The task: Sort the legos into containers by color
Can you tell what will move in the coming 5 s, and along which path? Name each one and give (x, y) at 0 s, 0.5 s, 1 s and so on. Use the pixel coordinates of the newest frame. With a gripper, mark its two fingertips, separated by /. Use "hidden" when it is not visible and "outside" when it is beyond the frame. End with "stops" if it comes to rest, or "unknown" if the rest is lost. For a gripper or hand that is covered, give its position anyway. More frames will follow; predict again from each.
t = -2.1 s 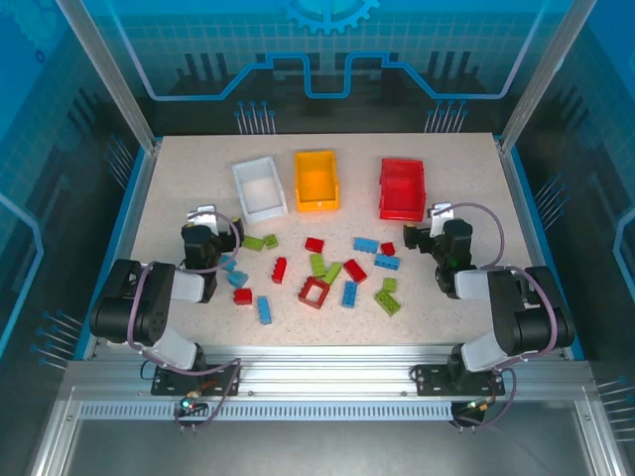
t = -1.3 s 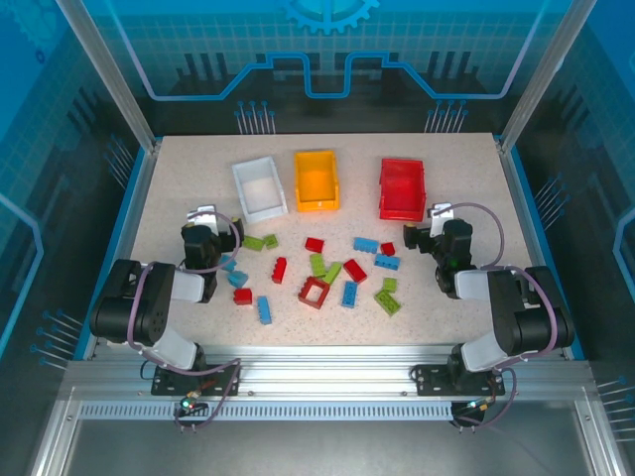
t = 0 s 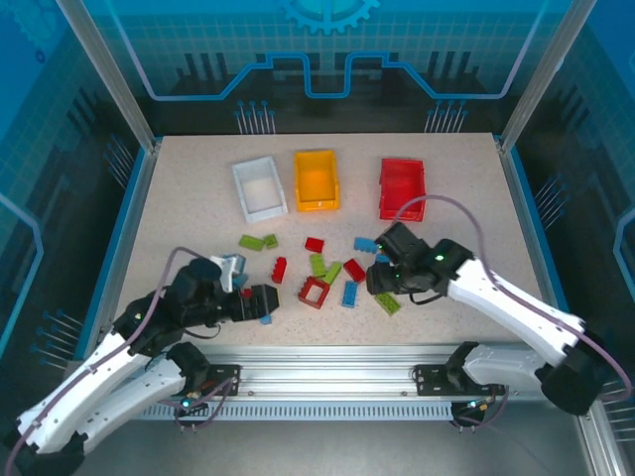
long green brick: (387, 302) (387, 303) (389, 303) (390, 248) (403, 200) stops
red window frame brick: (314, 293) (314, 293) (314, 293) (314, 293) (314, 293) (314, 293) (314, 293) (314, 293) (314, 293) (313, 291) (289, 232)
robot's left gripper: (252, 302)/(279, 297) (285, 309)/(316, 313) (289, 306)/(319, 310) (297, 275)/(330, 275) (321, 217)/(354, 212) (330, 215)/(360, 211) (324, 219)/(354, 218) (289, 277)/(313, 280) (294, 282)/(311, 285) (302, 285)/(304, 286) (273, 219)/(274, 219)
robot's right gripper: (375, 282)/(401, 280) (374, 304)/(397, 299) (381, 301)/(393, 299) (383, 245)/(394, 244) (401, 192)/(410, 193) (394, 193)/(409, 195) (390, 187)/(408, 189) (358, 314)/(372, 306) (351, 314)/(365, 307) (351, 310)/(365, 304) (328, 266)/(345, 259)

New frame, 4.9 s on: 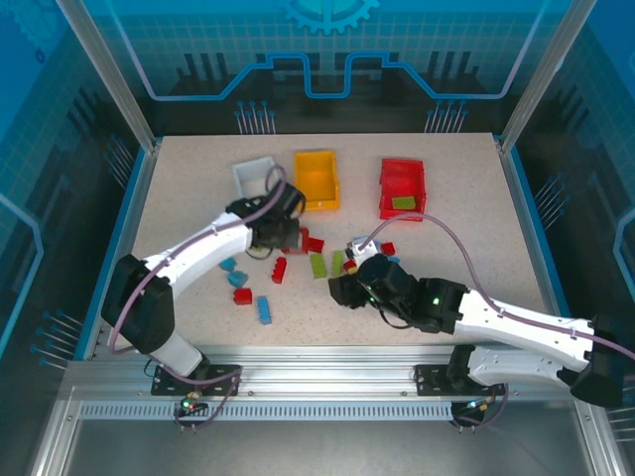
red window frame brick: (295, 241) (267, 196) hidden hidden (257, 199) stops
long blue brick: (366, 245) hidden hidden hidden (366, 245) (368, 244) (366, 240) (358, 231) (329, 202) hidden (319, 188)
robot's left gripper: (283, 238)/(283, 238) (249, 188)/(250, 187) (243, 188)/(257, 186) (260, 180)/(278, 177) (289, 281)/(305, 278) (293, 278)/(308, 274) (293, 278)/(308, 274) (283, 250)/(299, 245) (264, 221)/(279, 214) (250, 244)/(267, 236) (230, 289)/(255, 279)
robot's right gripper: (333, 279)/(350, 272) (316, 230)/(334, 225) (331, 233)/(350, 229) (360, 236)/(379, 232) (356, 244)/(377, 235) (362, 248)/(374, 239) (361, 248)/(373, 240) (351, 232)/(359, 228) (312, 185)/(322, 182) (308, 190)/(322, 186) (295, 253)/(314, 241)

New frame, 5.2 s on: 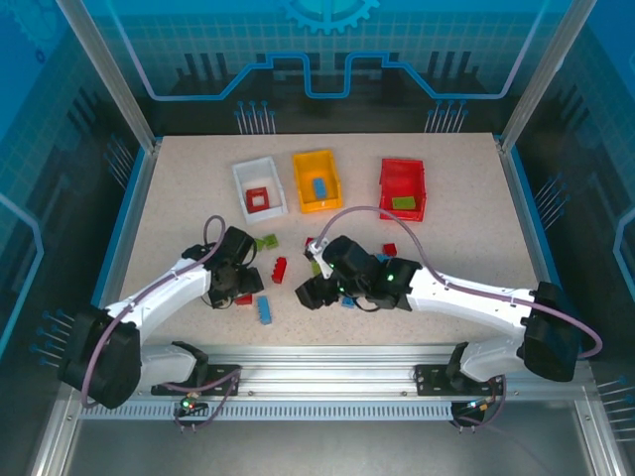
small red brick: (243, 297) hidden hidden hidden (255, 177) hidden hidden (256, 184) stops
small green brick: hidden hidden hidden (390, 285) (390, 285) (390, 285) (390, 285) hidden hidden hidden (397, 190)
robot's left gripper: (227, 298)/(253, 288) (237, 295)/(252, 290) (249, 207)/(263, 202) (244, 171)/(256, 165) (246, 179)/(262, 172) (246, 168)/(262, 161) (313, 246)/(330, 245) (329, 282)/(346, 282) (334, 263)/(352, 263) (361, 196)/(380, 195) (366, 199)/(384, 198)
robot's right gripper: (300, 290)/(319, 275) (296, 298)/(314, 285) (307, 238)/(327, 232) (271, 203)/(292, 197) (277, 206)/(299, 200) (304, 218)/(326, 213) (372, 255)/(391, 257) (384, 284)/(402, 287) (394, 252)/(404, 254) (397, 182)/(406, 185) (391, 184)/(408, 188)

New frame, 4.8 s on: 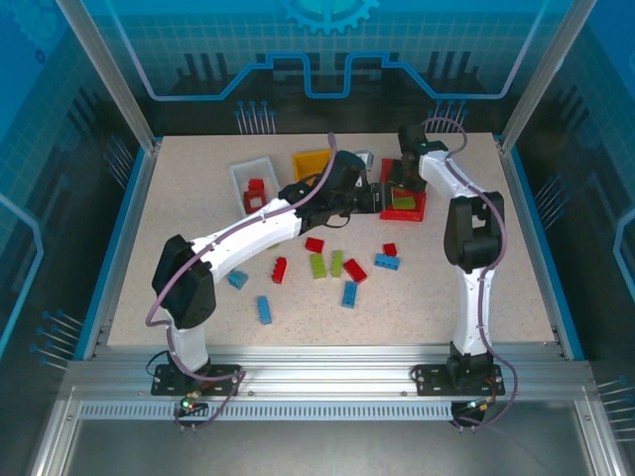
small blue brick: hidden (227, 263) (227, 263) (228, 263) (229, 263) hidden hidden hidden hidden (319, 179) (319, 179)
robot's left gripper: (369, 196)/(387, 195) (325, 219)/(343, 217) (221, 259)/(242, 244) (221, 268)/(236, 251) (225, 260)/(232, 252) (283, 192)/(293, 188) (309, 170)/(319, 168) (310, 183)/(321, 181) (307, 186)/(324, 183) (299, 174)/(312, 169) (276, 251)/(289, 246)
robot's right gripper: (394, 183)/(407, 187) (391, 170)/(406, 173) (293, 270)/(307, 258) (282, 280)/(296, 268) (285, 273)/(298, 263) (318, 217)/(333, 214) (333, 203)/(348, 203) (333, 202)/(348, 202) (335, 203)/(352, 204) (351, 203)/(368, 203) (338, 240)/(354, 236)

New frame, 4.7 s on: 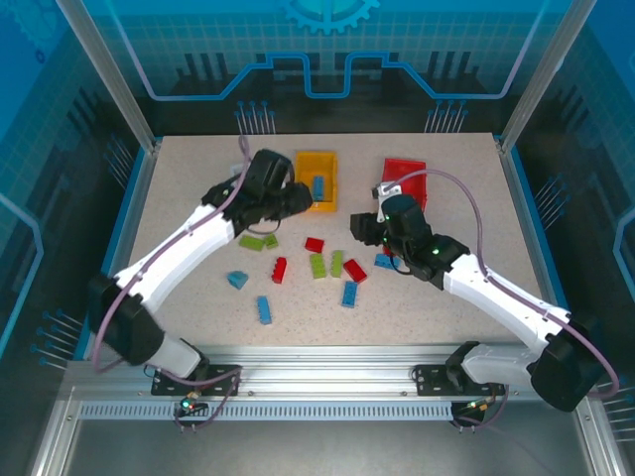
long green brick: (336, 264) (336, 264) (336, 264) (347, 252) (376, 222) (402, 190) (407, 177) (405, 183) stops
long red brick: (279, 270) (279, 270) (279, 270) (279, 270) (279, 270) (279, 270) (279, 270) (279, 270) (279, 270) (279, 270) (273, 230)
robot's left gripper: (293, 203)/(306, 198) (267, 272)/(280, 267) (273, 275)/(286, 271) (275, 275)/(287, 270) (280, 275)/(293, 270) (345, 227)/(358, 224) (390, 197)/(403, 195) (368, 206)/(381, 204) (274, 227)/(289, 221) (273, 264)/(293, 263) (276, 264)/(284, 264)
robot's right gripper: (356, 216)/(374, 214) (332, 242)/(347, 240) (333, 253)/(347, 254) (332, 255)/(342, 256) (335, 244)/(342, 245) (406, 176)/(412, 178) (405, 167)/(411, 168) (401, 169)/(415, 170) (339, 202)/(356, 198) (310, 293)/(327, 285) (304, 286)/(320, 280)

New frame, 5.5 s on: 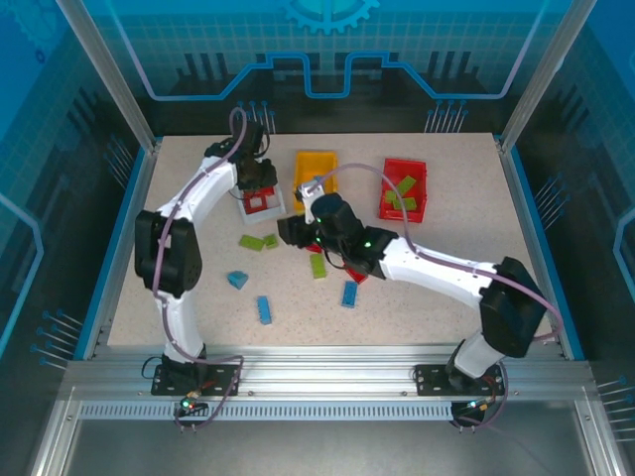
long blue brick: hidden (387, 262) hidden hidden (387, 262) (384, 263) (379, 263) (371, 260) (359, 254) hidden hidden
robot's left gripper: (263, 184)/(269, 182) (257, 186)/(267, 181) (252, 184)/(263, 178) (311, 248)/(325, 247) (337, 282)/(350, 283) (335, 280)/(349, 281) (334, 280)/(347, 280) (331, 278)/(345, 278) (276, 235)/(290, 230) (275, 204)/(288, 198) (277, 205)/(290, 199)
robot's right gripper: (282, 221)/(298, 214) (268, 207)/(285, 202) (283, 214)/(300, 208) (368, 243)/(389, 243) (376, 263)/(404, 260) (369, 266)/(392, 262) (371, 272)/(387, 269) (371, 262)/(379, 261) (331, 229)/(339, 227) (305, 189)/(312, 188) (305, 187)/(318, 187)

